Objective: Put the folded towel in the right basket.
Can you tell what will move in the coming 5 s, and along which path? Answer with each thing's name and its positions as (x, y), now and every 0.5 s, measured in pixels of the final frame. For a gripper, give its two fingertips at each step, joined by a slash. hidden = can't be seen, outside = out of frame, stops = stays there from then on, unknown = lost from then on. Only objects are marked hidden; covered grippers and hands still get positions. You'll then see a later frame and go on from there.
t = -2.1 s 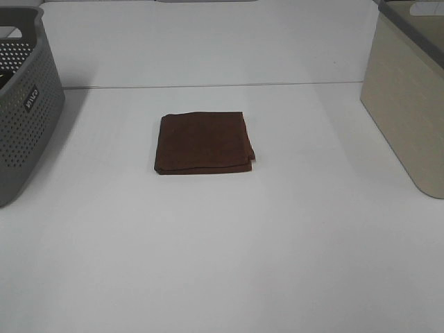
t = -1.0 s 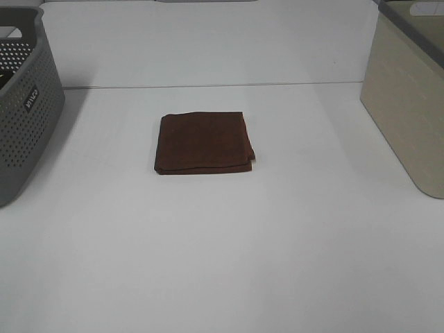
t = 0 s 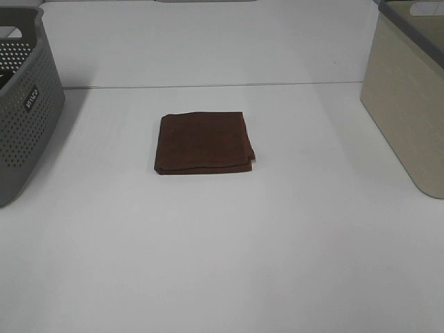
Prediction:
black robot gripper: outside outside outside outside outside outside outside (297, 54)/(332, 55) (256, 101)/(284, 108) (244, 122)/(271, 134) (235, 126)/(265, 138)

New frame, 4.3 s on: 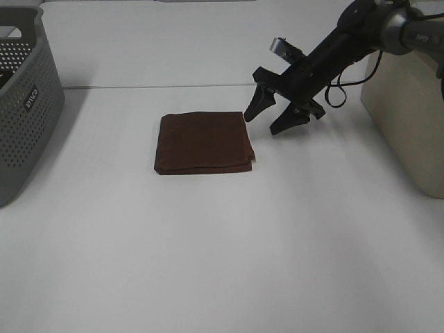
folded brown towel: (204, 143) (204, 143) (204, 143) (204, 143) (203, 143) (204, 140) (234, 103) (332, 33) (406, 15) hidden hidden
black robot gripper: (247, 121)/(273, 133) (238, 125)/(267, 137) (229, 129)/(261, 140) (222, 131)/(255, 142) (220, 132)/(247, 142) (225, 133)/(239, 133) (245, 86)/(253, 84) (273, 25)/(280, 23) outside outside outside

